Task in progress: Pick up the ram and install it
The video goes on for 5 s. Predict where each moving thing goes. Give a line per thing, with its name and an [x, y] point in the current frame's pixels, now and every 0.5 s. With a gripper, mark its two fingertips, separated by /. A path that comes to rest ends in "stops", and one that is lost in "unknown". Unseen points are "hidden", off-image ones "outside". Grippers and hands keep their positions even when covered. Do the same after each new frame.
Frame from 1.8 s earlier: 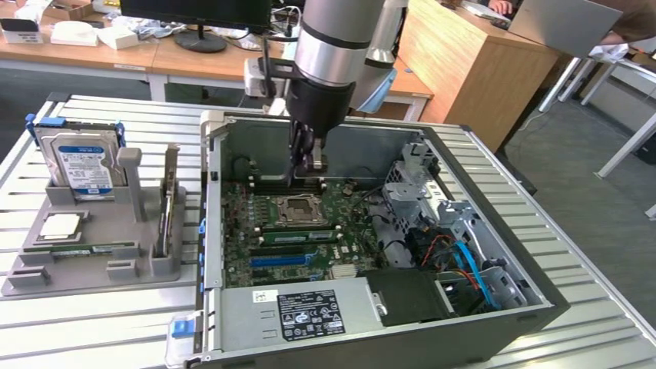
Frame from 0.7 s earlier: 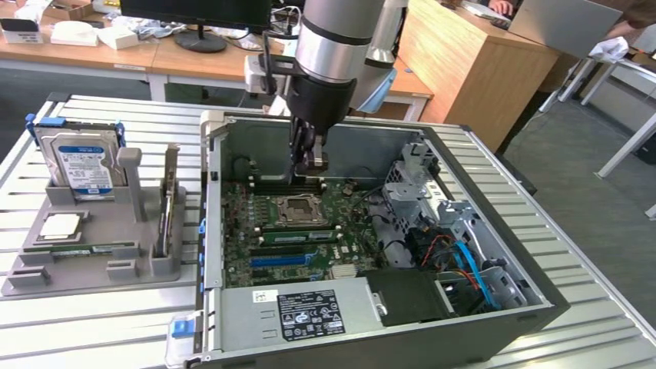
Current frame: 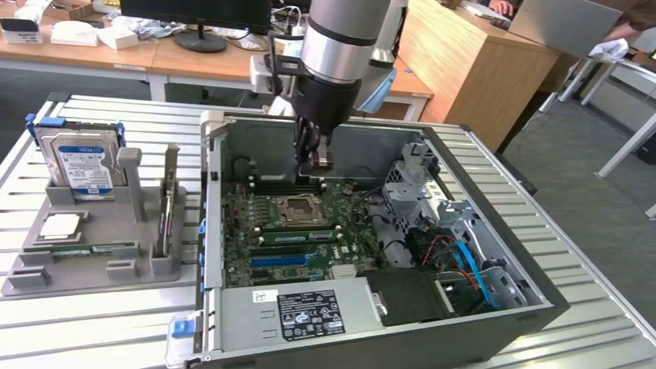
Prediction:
gripper: [299, 184]/[299, 184] [305, 184]/[305, 184] [311, 184]/[311, 184] [317, 184]/[317, 184] [322, 184]/[322, 184] stops

